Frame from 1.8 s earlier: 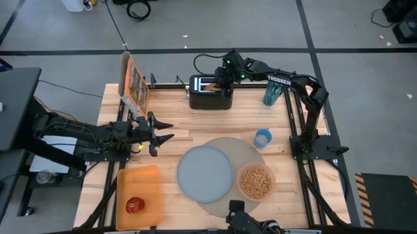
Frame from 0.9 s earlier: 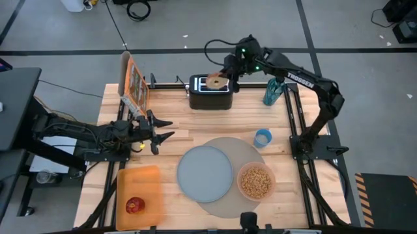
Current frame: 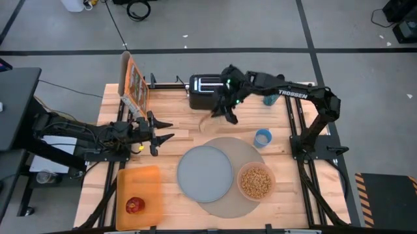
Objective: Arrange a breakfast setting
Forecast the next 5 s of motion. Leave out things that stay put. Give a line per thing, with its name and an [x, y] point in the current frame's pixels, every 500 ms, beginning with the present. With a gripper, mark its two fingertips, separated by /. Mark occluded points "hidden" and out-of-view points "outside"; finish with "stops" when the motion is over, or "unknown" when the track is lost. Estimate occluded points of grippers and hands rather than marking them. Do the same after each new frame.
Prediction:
bagel half: [209, 124] [212, 153] [215, 160] [218, 167] [220, 172] stops
robot's left gripper: [173, 126]/[175, 134] [173, 126]/[175, 134] [173, 126]/[175, 134] [173, 126]/[175, 134] [174, 126]/[175, 135] [172, 132]/[173, 140] [160, 137]/[163, 144] [142, 164]/[149, 168] [143, 179]/[151, 182] [130, 201]/[140, 203] [126, 207]/[135, 210]
robot's right gripper: [211, 117]/[211, 115] [213, 146]/[212, 144] [218, 161]/[218, 159] [222, 166]/[222, 164] [223, 165]/[222, 160] [223, 159]/[222, 153] [229, 140]/[228, 132] [243, 138]/[242, 129] [248, 139]/[248, 131] [251, 142]/[250, 134] [252, 146]/[250, 138]

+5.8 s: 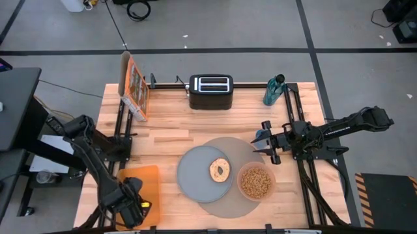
red apple: hidden hidden hidden hidden hidden [184, 166] [186, 170] [189, 173] stops
robot's left gripper: [126, 203]/[133, 206] [128, 205]/[132, 207] [130, 205]/[130, 205] [131, 204]/[132, 204] [155, 175]/[155, 176] [188, 163]/[188, 164] [193, 171]/[193, 171] [186, 171]/[186, 171] [186, 169]/[187, 170] [192, 168]/[195, 173] [197, 153]/[199, 160]

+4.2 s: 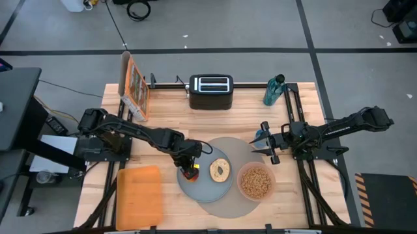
robot's left gripper: [187, 168]/[190, 171] [194, 160]/[198, 166] [197, 151]/[199, 159] [197, 157]/[197, 164] [188, 155]/[186, 161] [183, 161]/[180, 168] stops
robot's right gripper: [251, 151]/[249, 143] [251, 151]/[249, 143] [251, 151]/[249, 144] [247, 142]/[246, 134] [242, 120]/[244, 112] [250, 91]/[255, 85] [265, 74]/[271, 69] [276, 75]/[281, 70] [279, 77]/[285, 72] [279, 79]/[283, 76] [281, 79]/[281, 79]

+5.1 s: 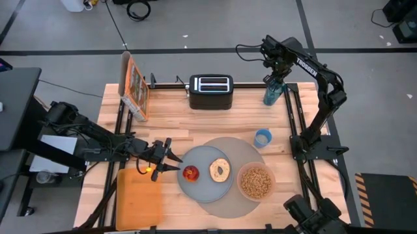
black spoon: [274, 88] [273, 84] [265, 77] [268, 77] [249, 109] [237, 138] [235, 152] [235, 161] [237, 168] stops
teal translucent tumbler: [274, 92] [274, 92] [263, 92] stops
robot's left gripper: [182, 163]/[180, 169] [182, 163]/[180, 169] [182, 163]/[180, 169] [182, 164]/[180, 170] [182, 163]/[180, 169] [182, 163]/[180, 169] [182, 164]/[180, 170] [181, 166]/[179, 172] [181, 166]/[179, 172] [181, 166]/[178, 172] [180, 154]/[179, 160]
robot's right gripper: [281, 79]/[281, 79] [281, 76]/[281, 76] [277, 65]/[277, 65] [283, 67]/[283, 67] [260, 95]/[260, 95] [241, 123]/[241, 122] [237, 136]/[237, 136] [237, 144]/[237, 143] [240, 153]/[240, 153] [241, 150]/[241, 146] [235, 130]/[235, 124]

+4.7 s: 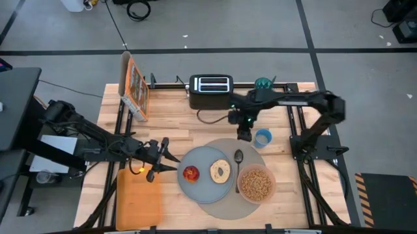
robot's left gripper: [180, 163]/[177, 170] [178, 152]/[177, 158] [170, 145]/[170, 151] [169, 144]/[169, 149] [164, 142]/[164, 143] [161, 148]/[161, 149] [159, 154]/[158, 155] stops
robot's right gripper: [238, 141]/[238, 137] [237, 129]/[237, 123] [252, 128]/[252, 122] [266, 120]/[266, 114] [266, 121]/[266, 116] [269, 111]/[270, 106] stops

